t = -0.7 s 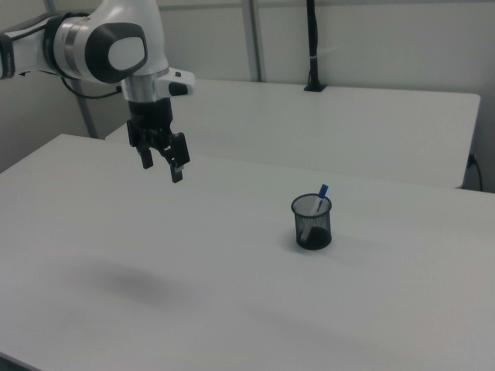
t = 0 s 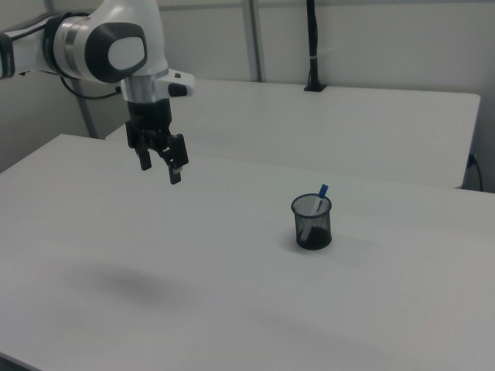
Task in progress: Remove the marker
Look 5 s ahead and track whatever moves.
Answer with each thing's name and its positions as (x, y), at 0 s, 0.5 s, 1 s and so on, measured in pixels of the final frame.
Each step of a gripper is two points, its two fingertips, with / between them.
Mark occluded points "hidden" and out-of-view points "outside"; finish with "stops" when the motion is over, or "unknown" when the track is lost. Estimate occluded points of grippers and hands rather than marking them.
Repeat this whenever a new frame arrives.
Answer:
blue and white marker: (314, 213) (314, 213) (314, 213) (314, 213) (314, 213) (314, 213) (314, 213) (315, 213) (316, 215) (317, 205) (316, 174)
gripper: (176, 182)/(149, 169) (177, 180)/(150, 168) (197, 174)/(171, 160) (263, 167)/(237, 152) (319, 177)/(296, 158) (336, 181)/(312, 162) (338, 186)/(314, 172) (337, 194)/(316, 183) (333, 193)/(323, 188) (334, 191)/(328, 188) (334, 164)/(328, 161)

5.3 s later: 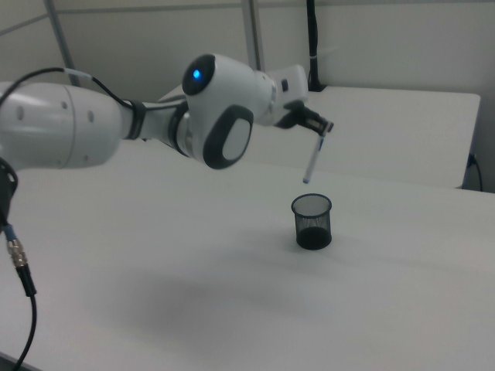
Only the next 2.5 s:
blue and white marker: (316, 155) (289, 168) (261, 182) (235, 195) (224, 186) (216, 180)
gripper: (330, 127)/(324, 123) (278, 164)/(272, 161) (236, 180)/(230, 178) (234, 194)/(227, 191) (236, 202)/(212, 192) (212, 185)/(182, 174)

